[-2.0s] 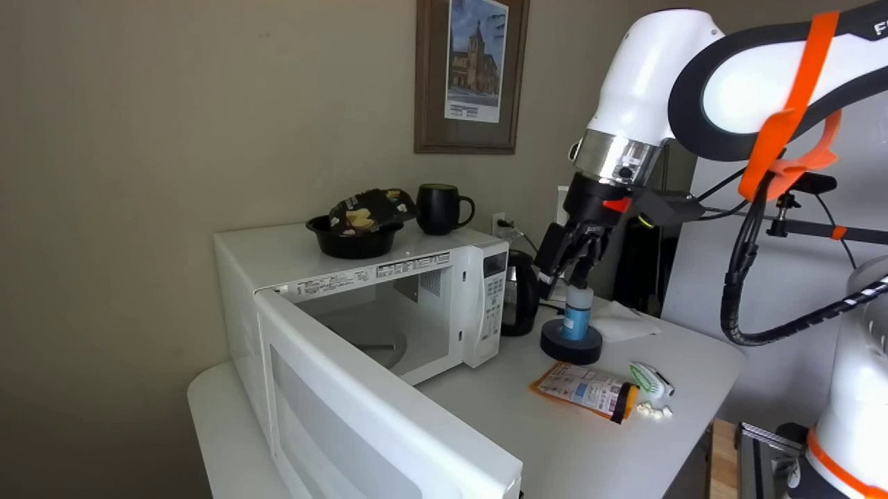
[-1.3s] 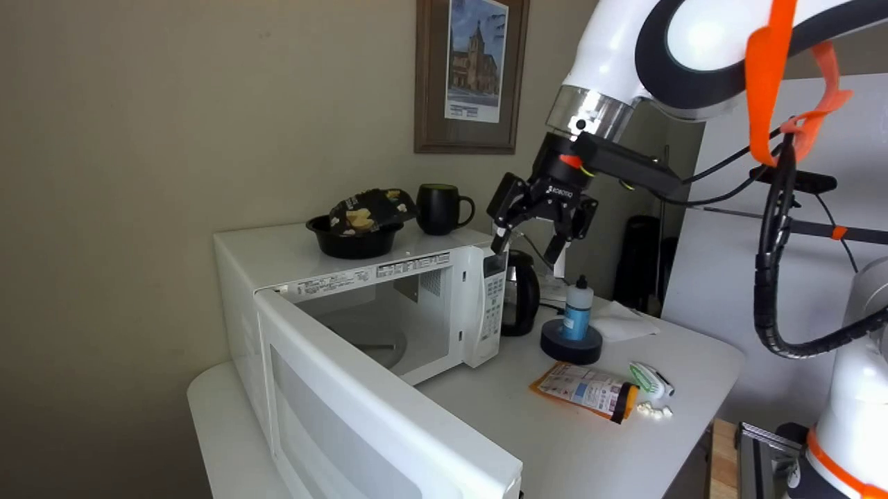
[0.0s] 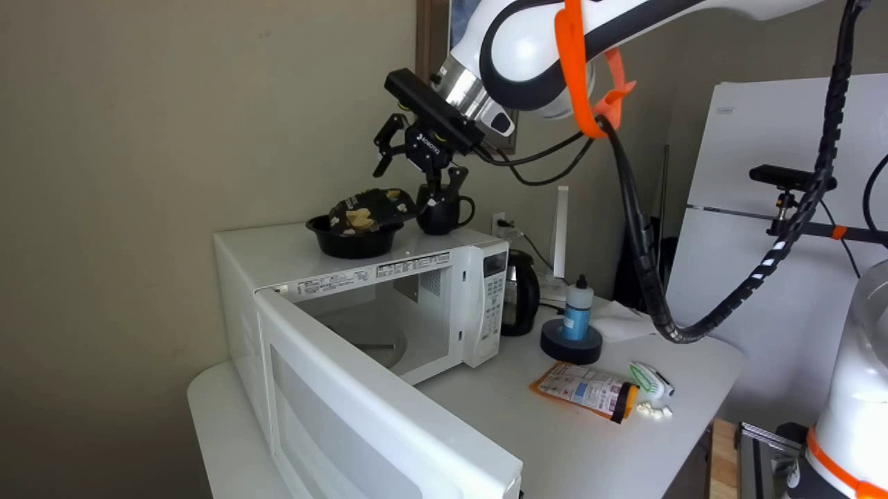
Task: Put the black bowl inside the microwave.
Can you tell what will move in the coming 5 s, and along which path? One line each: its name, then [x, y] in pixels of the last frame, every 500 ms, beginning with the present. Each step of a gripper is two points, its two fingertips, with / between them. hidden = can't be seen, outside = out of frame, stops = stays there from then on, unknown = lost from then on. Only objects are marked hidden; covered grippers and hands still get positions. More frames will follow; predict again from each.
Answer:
gripper: [417, 213]/[378, 179] [425, 236]/[391, 205] [432, 237]/[396, 207] [420, 230]/[394, 206] [394, 240]/[381, 228] [386, 237]/[374, 225] [381, 234]/[379, 232] [374, 223]/[372, 221] [374, 217]/[372, 214] [390, 235]/[383, 227] [398, 242]/[381, 225]

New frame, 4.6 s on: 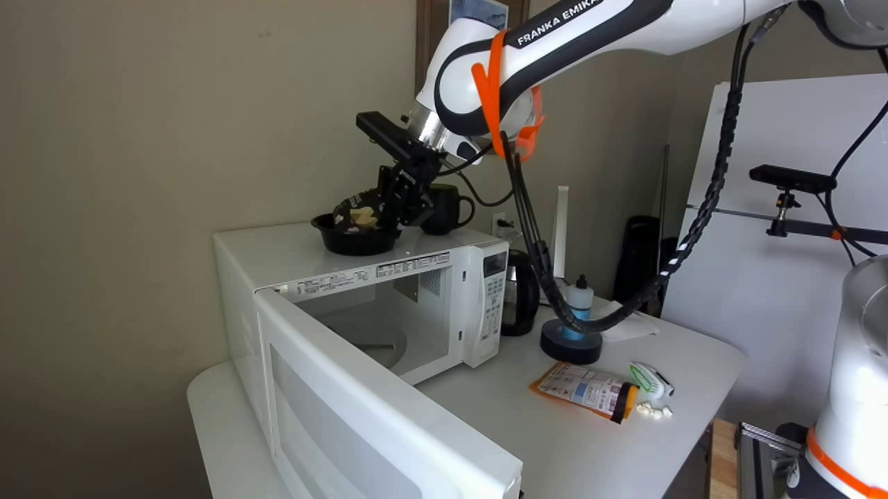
black bowl: [357, 233] [359, 233] [361, 230] [371, 227] [395, 238] [422, 265] [449, 292] [452, 314] [445, 334] [434, 345] [422, 341]
black snack packet: [372, 209] [374, 209] [374, 206] [377, 204] [394, 215] [422, 239] [449, 263] [451, 286] [442, 310] [432, 321] [422, 318]
gripper: [393, 238]/[382, 227] [396, 242]/[382, 228] [388, 235]/[386, 233] [398, 219]/[396, 216] [438, 227]/[434, 224] [480, 252]/[477, 249] [502, 279]/[498, 276] [499, 312]/[496, 309] [479, 331]/[476, 328] [464, 342]/[461, 340] [453, 342]/[451, 340]

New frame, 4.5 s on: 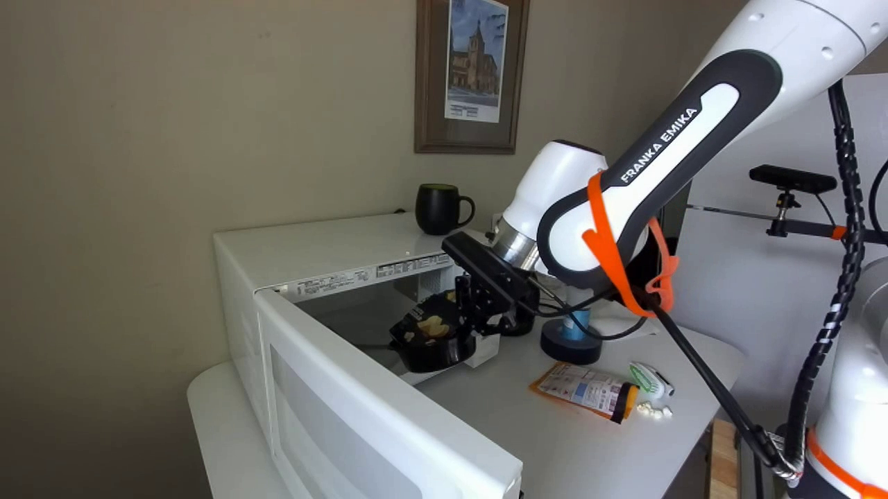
black bowl: [433, 345] [421, 341] [398, 344] [373, 346] [356, 343] [344, 338] [337, 330] stops
black snack packet: [431, 322] [421, 318] [397, 322] [372, 326] [355, 325] [343, 320] [337, 313] stops
gripper: [464, 342]/[461, 339] [452, 342]/[449, 339] [431, 340]/[429, 337] [401, 354]/[399, 351] [375, 360]/[373, 357] [360, 352]/[358, 349] [355, 343]/[354, 340] [357, 345]/[355, 342] [358, 346]/[356, 343] [361, 352]/[358, 344] [360, 360]/[346, 330]

